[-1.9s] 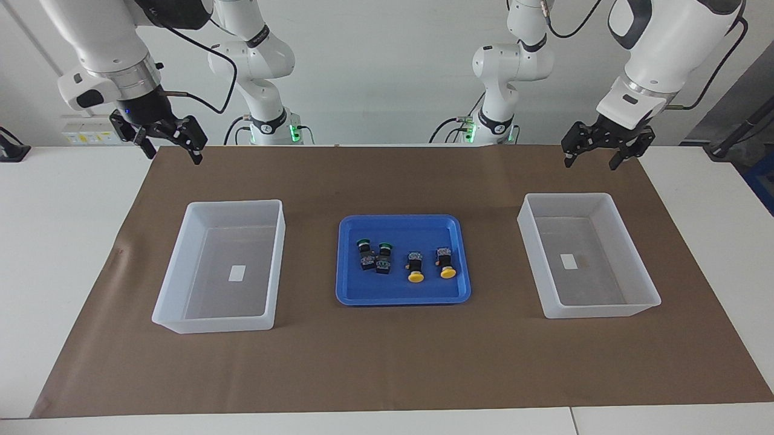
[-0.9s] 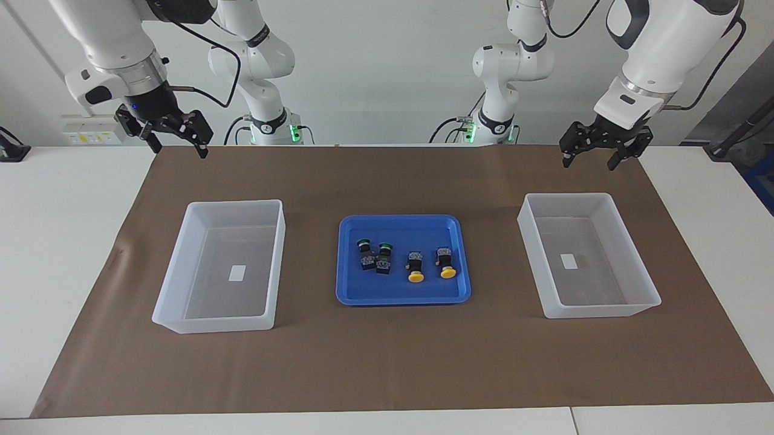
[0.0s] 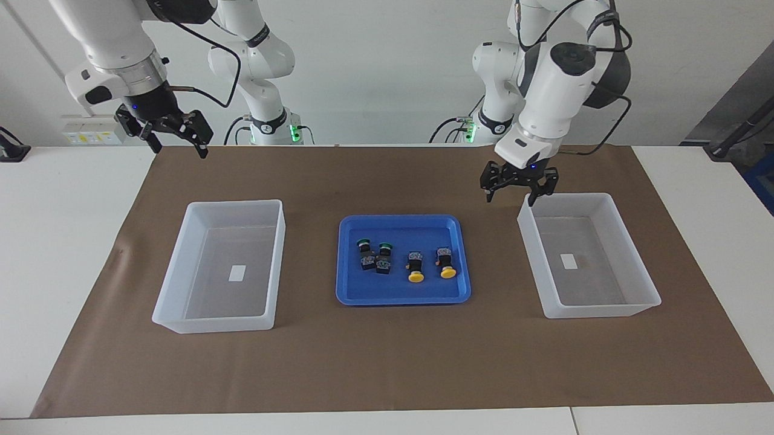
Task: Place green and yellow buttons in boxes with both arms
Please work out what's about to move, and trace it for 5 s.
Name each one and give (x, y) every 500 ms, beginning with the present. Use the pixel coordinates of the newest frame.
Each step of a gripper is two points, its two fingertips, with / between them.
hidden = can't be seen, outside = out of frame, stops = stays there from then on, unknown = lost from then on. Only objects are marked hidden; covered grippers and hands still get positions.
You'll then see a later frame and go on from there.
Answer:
yellow button: (445, 262) (445, 262) (445, 262) (445, 262) (443, 262) (443, 262) (476, 250) (526, 244) (597, 248) (611, 256) (614, 272)
robot's left gripper: (468, 216)/(504, 219) (453, 232)/(488, 235) (432, 253)/(464, 254) (431, 257)/(459, 257) (429, 259)/(451, 258) (433, 260)/(447, 259) (460, 246)/(475, 244) (532, 240)/(547, 238) (604, 239)/(620, 239) (607, 255)/(623, 255) (599, 279)/(614, 279)
robot's right gripper: (160, 150)/(203, 155) (160, 150)/(203, 155) (160, 150)/(203, 155) (160, 150)/(203, 155) (160, 150)/(203, 155) (161, 150)/(204, 155) (187, 164)/(231, 166) (263, 213)/(304, 208) (338, 244)/(372, 234) (350, 255)/(380, 242) (350, 258)/(379, 245)

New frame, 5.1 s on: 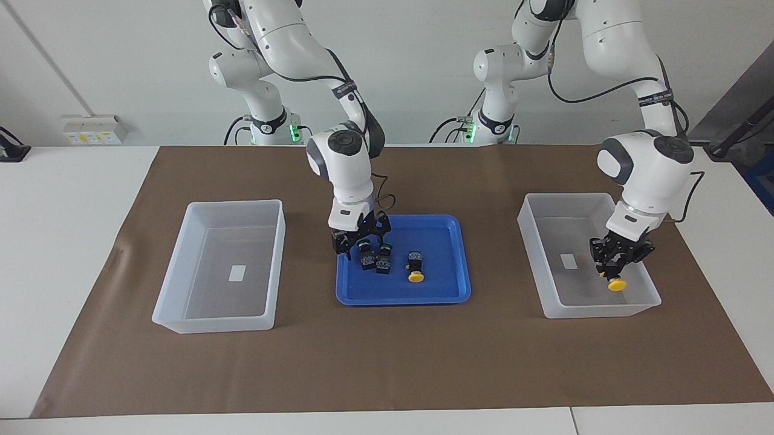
yellow button: (613, 275) (610, 291) (601, 291) stops
yellow button: (415, 267) (415, 267) (415, 267) (415, 267) (415, 267) (415, 267) (415, 267) (415, 267) (422, 267) (457, 268) (542, 266)
green button: (365, 254) (365, 254) (365, 254) (365, 253) (321, 247) (229, 257) (220, 270) (222, 278) stops
robot's left gripper: (599, 282)/(615, 282) (598, 288)/(614, 288) (592, 290)/(624, 290) (597, 256)/(636, 257) (534, 245)/(572, 248) (467, 244)/(503, 246) (418, 260)/(452, 261) (403, 269)/(436, 270) (408, 269)/(423, 270) (442, 267)/(458, 266) (530, 265)/(548, 264)
robot's right gripper: (349, 259)/(379, 246) (348, 260)/(377, 246) (353, 261)/(374, 251) (357, 258)/(370, 252) (272, 250)/(290, 246) (212, 259)/(230, 257) (209, 273)/(226, 272) (208, 278)/(238, 275) (200, 261)/(239, 261) (247, 241)/(285, 244) (324, 245)/(358, 248)

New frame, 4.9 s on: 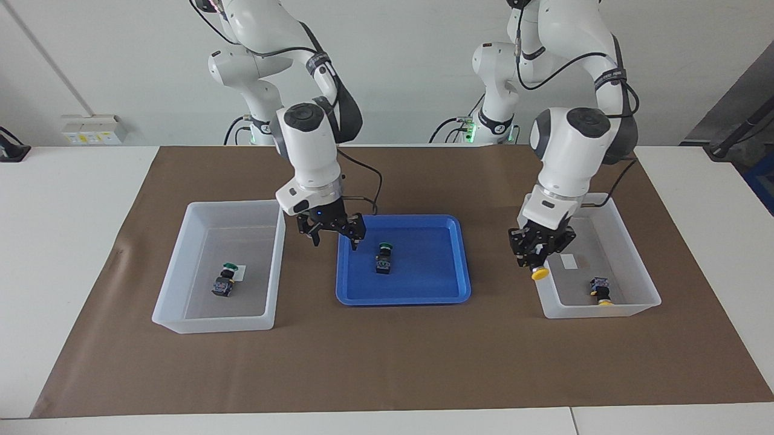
yellow button: (537, 265) (583, 274) (590, 284) (589, 291) (580, 292) stops
green button: (383, 259) (383, 259) (383, 259) (379, 259) (319, 256) (233, 247) (235, 255) (248, 257) stops
robot's left gripper: (521, 263)/(538, 262) (569, 273)/(587, 273) (578, 283)/(595, 283) (577, 291)/(594, 292) (569, 288)/(605, 291) (573, 245)/(610, 250) (569, 208)/(609, 210) (587, 185)/(630, 187) (581, 178)/(622, 179) (582, 172)/(622, 172) (582, 172)/(622, 171)
robot's right gripper: (317, 244)/(352, 248) (358, 256)/(391, 257) (364, 264)/(397, 263) (373, 263)/(387, 263) (307, 256)/(323, 256) (218, 246)/(236, 244) (229, 257)/(245, 255) (232, 257)/(256, 254) (217, 257)/(255, 254) (184, 218)/(224, 222) (158, 173)/(201, 179)

